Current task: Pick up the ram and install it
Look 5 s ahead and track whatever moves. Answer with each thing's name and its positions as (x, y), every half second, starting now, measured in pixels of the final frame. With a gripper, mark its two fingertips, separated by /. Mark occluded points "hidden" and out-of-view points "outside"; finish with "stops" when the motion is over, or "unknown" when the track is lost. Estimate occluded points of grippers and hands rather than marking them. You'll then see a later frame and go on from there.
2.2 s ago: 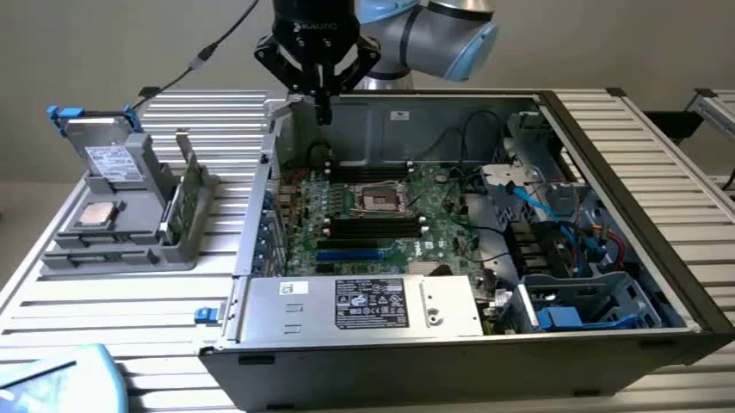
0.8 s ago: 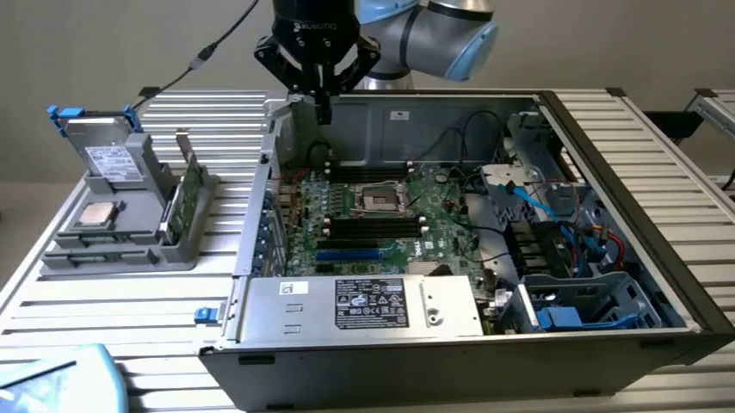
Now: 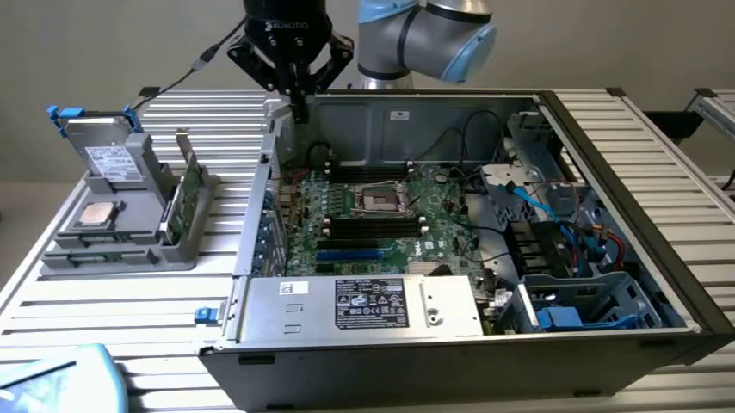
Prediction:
gripper: (300, 117)/(300, 117) (282, 117)/(281, 117) (263, 117)/(262, 117) (244, 118)/(243, 118) (224, 118)/(224, 118) (205, 119)/(205, 119) (186, 120)/(185, 120) (167, 123)/(166, 123) (149, 126)/(148, 126) (130, 129)/(130, 129) (111, 132)/(111, 132)

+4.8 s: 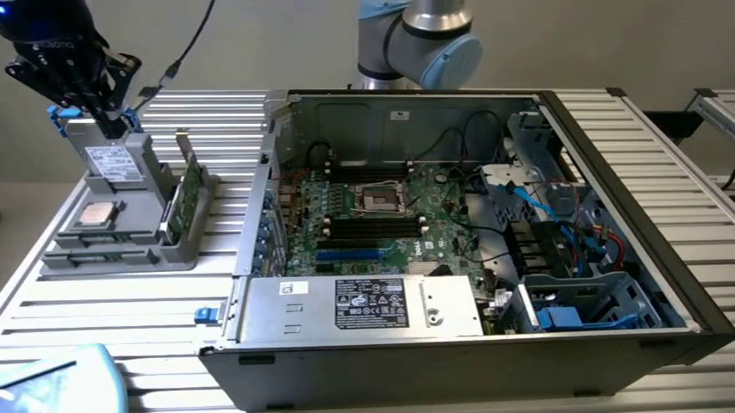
gripper: (119, 131)/(118, 131) (99, 135)/(98, 135) (82, 141)/(82, 141) stops

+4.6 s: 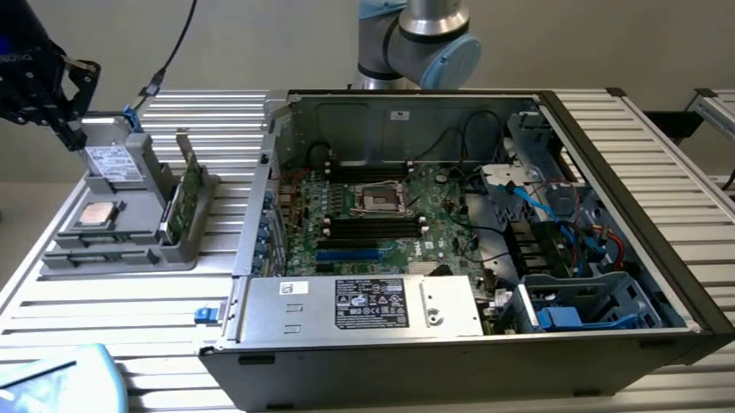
gripper: (78, 142)/(77, 142) (77, 142)/(76, 142) (74, 143)/(73, 143) (69, 145)/(69, 145) (66, 147)/(65, 147) (66, 150)/(66, 150) (67, 154)/(66, 154) (68, 158)/(67, 158) (68, 161)/(68, 161) (69, 164)/(69, 165) (70, 168)/(70, 168)

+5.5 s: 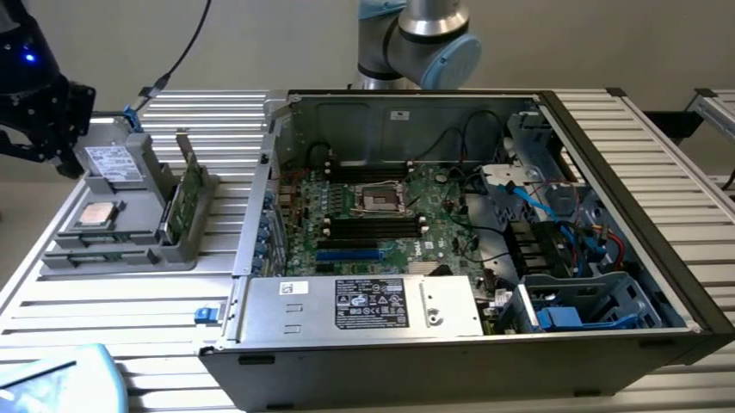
gripper: (71, 171)/(71, 171) (73, 173)/(72, 174) (74, 176)/(73, 176) (74, 178)/(74, 178) (75, 180)/(75, 180) (75, 181)/(75, 181) (78, 177)/(72, 186) (77, 181)/(69, 192) (74, 187)/(66, 199) (75, 195)/(67, 207) (76, 204)/(69, 216)

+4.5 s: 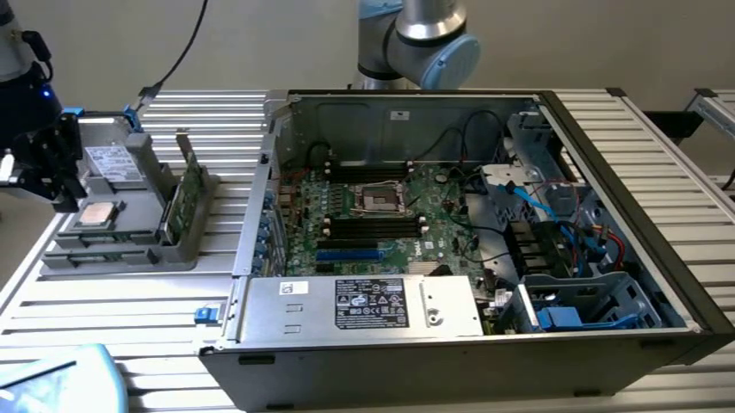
gripper: (75, 195)/(67, 207) (76, 204)/(69, 216) (78, 211)/(71, 224) (80, 217)/(74, 229) (81, 222)/(75, 234) (81, 225)/(75, 237) (83, 228)/(77, 240) (85, 231)/(79, 243) (88, 236)/(82, 248) (91, 240)/(86, 252) (94, 244)/(89, 256)

